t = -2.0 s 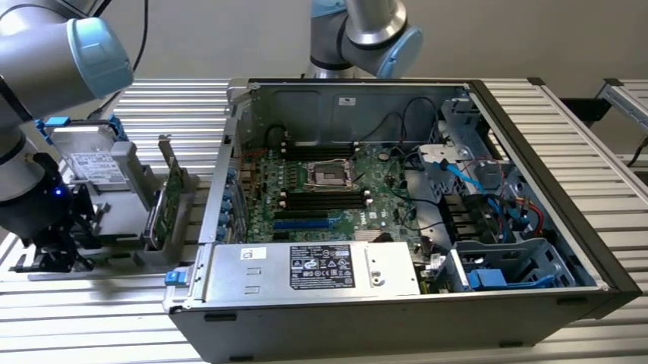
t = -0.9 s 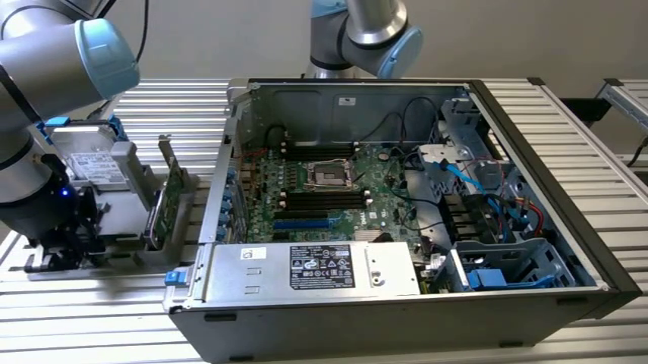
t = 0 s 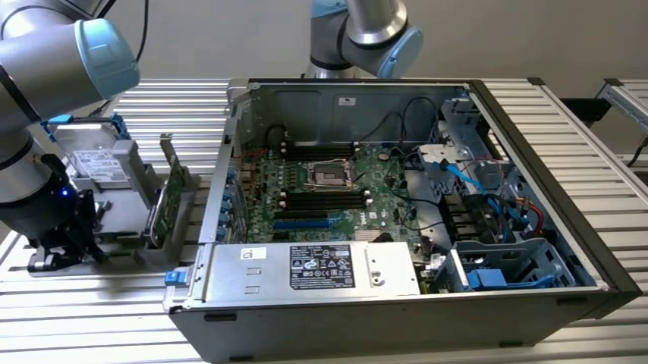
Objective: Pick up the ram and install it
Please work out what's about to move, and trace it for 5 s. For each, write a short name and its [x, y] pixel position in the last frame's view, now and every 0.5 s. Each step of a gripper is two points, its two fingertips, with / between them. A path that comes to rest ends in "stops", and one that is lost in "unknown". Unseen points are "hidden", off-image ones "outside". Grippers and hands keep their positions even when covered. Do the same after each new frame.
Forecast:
green RAM stick: [83, 255] [83, 255] [83, 254] [82, 254] [79, 252] [76, 249] [72, 244] [66, 237] [64, 227] [64, 218] [66, 208]
gripper: [93, 257]/[92, 260] [93, 257]/[92, 260] [93, 257]/[92, 260] [92, 256]/[91, 258] [90, 253]/[89, 256] [87, 250]/[86, 253] [82, 245]/[81, 248] [75, 237]/[74, 240] [69, 228]/[68, 230] [69, 218]/[68, 221] [72, 208]/[71, 211]

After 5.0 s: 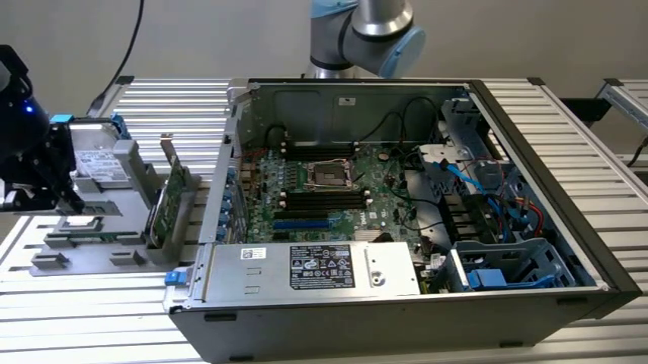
green RAM stick: [66, 208] [69, 200] [72, 189] [76, 177] [82, 165] [89, 155] [103, 148] [121, 145] [142, 145] [162, 144] [184, 143]
gripper: [72, 208]/[71, 211] [76, 198]/[74, 201] [81, 187]/[80, 190] [87, 175]/[86, 178] [94, 163]/[93, 166] [104, 152]/[103, 154] [116, 146]/[115, 148] [133, 145]/[133, 148] [154, 145]/[154, 147] [175, 144]/[175, 147] [196, 143]/[196, 146]

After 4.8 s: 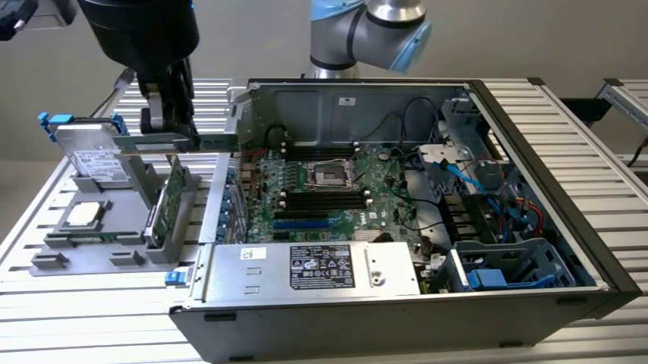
green RAM stick: [176, 144] [196, 143] [217, 142] [238, 141] [259, 140] [276, 138] [294, 135] [309, 131] [320, 126] [329, 120] [332, 115]
gripper: [187, 143]/[187, 146] [208, 142]/[208, 145] [228, 141]/[228, 144] [249, 140]/[249, 143] [269, 139]/[269, 142] [289, 138]/[289, 141] [305, 135]/[306, 138] [318, 130]/[318, 133] [329, 125]/[330, 127] [337, 119]/[338, 121] [343, 113]/[343, 115]

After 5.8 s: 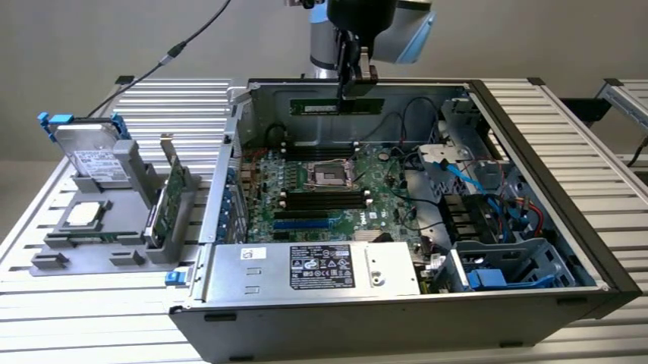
green RAM stick: [337, 106] [337, 106] [337, 106] [337, 106] [334, 115] [330, 123] [328, 130] [326, 136] [324, 143] [323, 149] [323, 153]
gripper: [343, 106]/[344, 108] [343, 106]/[344, 108] [343, 106]/[344, 108] [343, 106]/[344, 108] [342, 116]/[343, 118] [338, 123]/[339, 125] [333, 128]/[333, 130] [330, 134]/[330, 135] [330, 141]/[330, 143] [330, 148]/[330, 150] [330, 152]/[330, 154]

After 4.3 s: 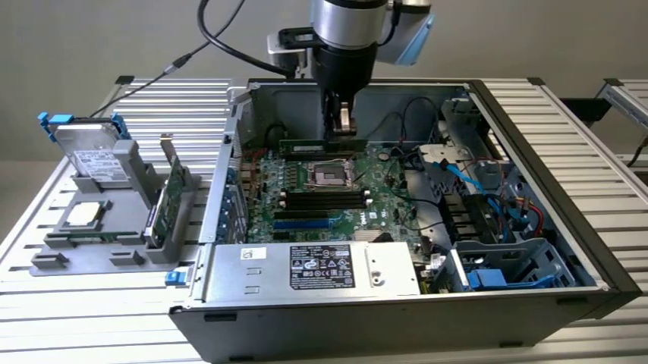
green RAM stick: [323, 147] [323, 152] [323, 156] [323, 160] [325, 165] [326, 169] [326, 172] [327, 176] [328, 180] [327, 184] [327, 187]
gripper: [330, 145]/[330, 147] [330, 151]/[330, 153] [330, 155]/[330, 157] [330, 159]/[330, 161] [330, 164]/[331, 165] [332, 168]/[332, 169] [333, 172]/[333, 174] [333, 175]/[334, 177] [334, 179]/[334, 181] [333, 183]/[334, 184] [333, 186]/[334, 188]

